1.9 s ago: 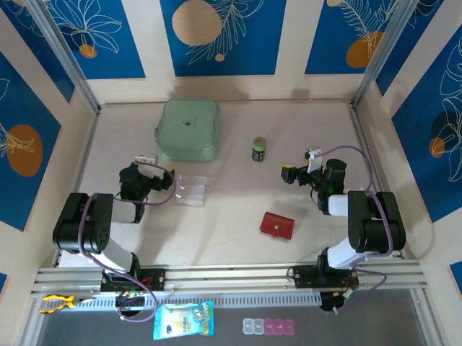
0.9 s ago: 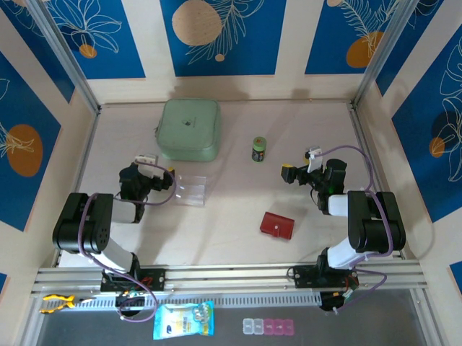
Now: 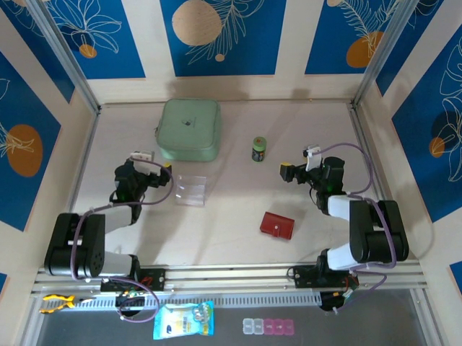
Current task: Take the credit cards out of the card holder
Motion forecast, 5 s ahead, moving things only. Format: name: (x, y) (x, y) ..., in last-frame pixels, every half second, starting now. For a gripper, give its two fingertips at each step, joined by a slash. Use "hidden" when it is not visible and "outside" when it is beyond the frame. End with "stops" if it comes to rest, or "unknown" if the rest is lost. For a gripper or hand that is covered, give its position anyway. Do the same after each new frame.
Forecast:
clear plastic tray: (191, 190) (191, 190) (191, 190) (191, 190) (191, 190) (190, 190) (192, 189) (209, 182) (227, 177) (229, 176) (232, 176)
robot's left gripper: (142, 159)/(166, 164) (138, 157)/(162, 156) (147, 183)/(169, 177) (168, 186)/(182, 185) (171, 189)/(182, 189) (175, 188)/(179, 189) (177, 189)/(178, 189) (195, 183)/(195, 183) (212, 180)/(212, 180) (215, 179)/(219, 179) (214, 178)/(220, 178)
robot's right gripper: (283, 163)/(304, 157) (276, 162)/(297, 156) (274, 180)/(294, 177) (279, 182)/(299, 181) (280, 183)/(301, 181) (282, 183)/(303, 182) (283, 184)/(304, 183) (285, 184)/(307, 183) (289, 180)/(309, 182) (288, 179)/(307, 181) (282, 185)/(300, 187)

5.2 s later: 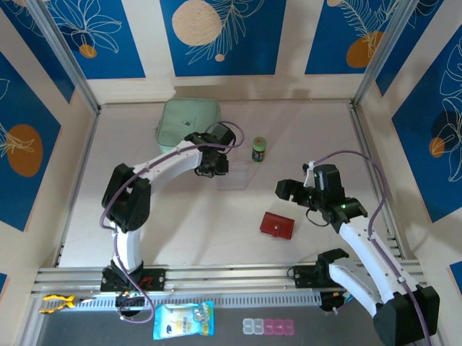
red card holder: (277, 226) (277, 226) (277, 226) (277, 226) (276, 226) (276, 226) (276, 225) (269, 220) (241, 212) (233, 210) (229, 209)
robot's left gripper: (214, 172)/(220, 172) (202, 166)/(210, 168) (188, 168)/(197, 173) (181, 177)/(190, 183) (179, 176)/(189, 183) (179, 176)/(189, 183) (180, 177)/(190, 184) (180, 178)/(190, 184) (175, 181)/(191, 187) (169, 196)/(195, 199) (182, 204)/(201, 203)
robot's right gripper: (279, 187)/(297, 191) (278, 199)/(288, 218) (287, 217)/(290, 244) (282, 214)/(285, 240) (274, 212)/(277, 237) (272, 216)/(277, 236) (272, 218)/(280, 237) (262, 213)/(278, 223) (228, 212)/(244, 212) (220, 216)/(235, 213) (222, 212)/(240, 208)

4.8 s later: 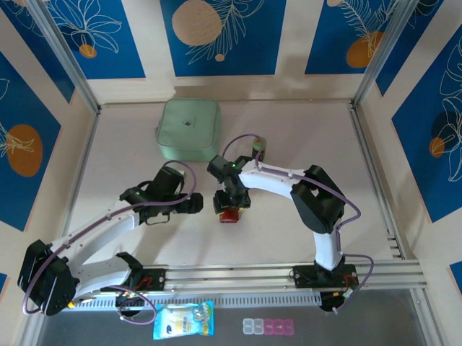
red card holder: (229, 208) (228, 210) (228, 210) (230, 210) (231, 210) (231, 210) (231, 210) (231, 210) (234, 210) (239, 210) (231, 212)
robot's left gripper: (175, 202)/(198, 202) (192, 206)/(206, 204) (213, 209)/(216, 207) (220, 210)/(221, 209) (222, 206)/(222, 205) (222, 208)/(222, 208) (222, 210)/(222, 210) (222, 210)/(222, 210) (219, 214)/(219, 214) (220, 210)/(220, 210) (222, 210)/(223, 210)
robot's right gripper: (223, 212)/(239, 208) (222, 210)/(242, 206) (231, 209)/(244, 208) (234, 208)/(247, 207) (235, 209)/(244, 208) (230, 206)/(239, 206) (231, 208)/(238, 208) (236, 208)/(236, 208) (241, 207)/(241, 207) (242, 207)/(243, 207) (230, 207)/(230, 207)

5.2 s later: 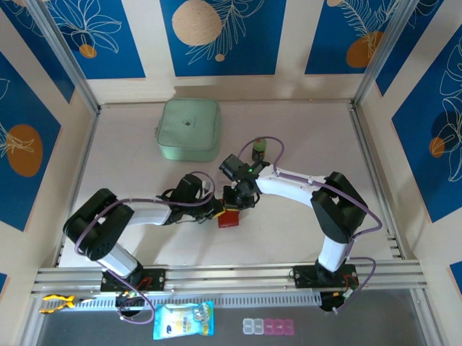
red card holder: (228, 213) (228, 213) (228, 213) (228, 214) (228, 214) (228, 214) (226, 213) (222, 212) (215, 213) (210, 215) (209, 216)
robot's left gripper: (224, 211)/(224, 211) (224, 212)/(224, 212) (224, 212)/(224, 212) (223, 213)/(223, 213) (222, 213)/(222, 213) (220, 211)/(220, 211) (212, 204)/(213, 203) (201, 208)/(204, 205) (198, 210)/(202, 207) stops
robot's right gripper: (231, 208)/(231, 208) (240, 206)/(240, 206) (244, 206)/(250, 207) (243, 209)/(250, 210) (240, 211)/(245, 212) (241, 211)/(243, 211) (239, 208)/(240, 208) (231, 205)/(232, 205) (224, 203)/(225, 203) stops

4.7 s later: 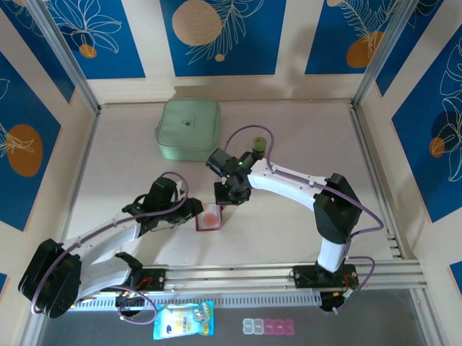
red card holder: (209, 216) (209, 216) (210, 217) (214, 218) (220, 218) (227, 218) (233, 218) stops
robot's left gripper: (198, 211)/(203, 209) (198, 213)/(202, 210) (197, 213)/(202, 210) (201, 217)/(203, 215) (204, 217)/(206, 216) (207, 219)/(209, 218) (210, 221)/(211, 220) (211, 222)/(212, 221) (210, 220)/(211, 219) (211, 218)/(212, 217) (214, 215)/(216, 215)
robot's right gripper: (226, 203)/(227, 203) (220, 204)/(222, 203) (219, 205)/(220, 205) (236, 206)/(237, 206) (247, 210)/(248, 210) (252, 213)/(253, 213) (259, 215)/(262, 214) (260, 215)/(270, 213) (251, 205)/(261, 203) (238, 213)/(255, 210) (243, 216)/(265, 213)

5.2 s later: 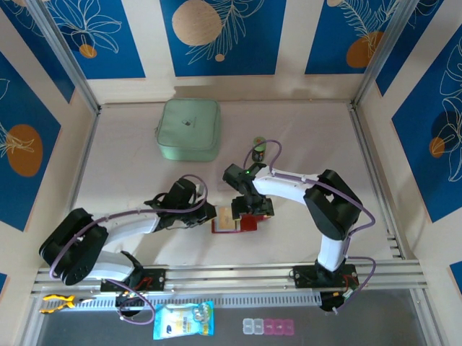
robot's right gripper: (242, 217)/(265, 214) (241, 218)/(267, 216) (241, 219)/(266, 216) (239, 217)/(265, 214) (233, 209)/(248, 209) (229, 215)/(236, 215) (228, 216)/(235, 217) (229, 218)/(236, 219) (234, 219)/(241, 219) (228, 215)/(235, 216) (228, 216)/(235, 217)

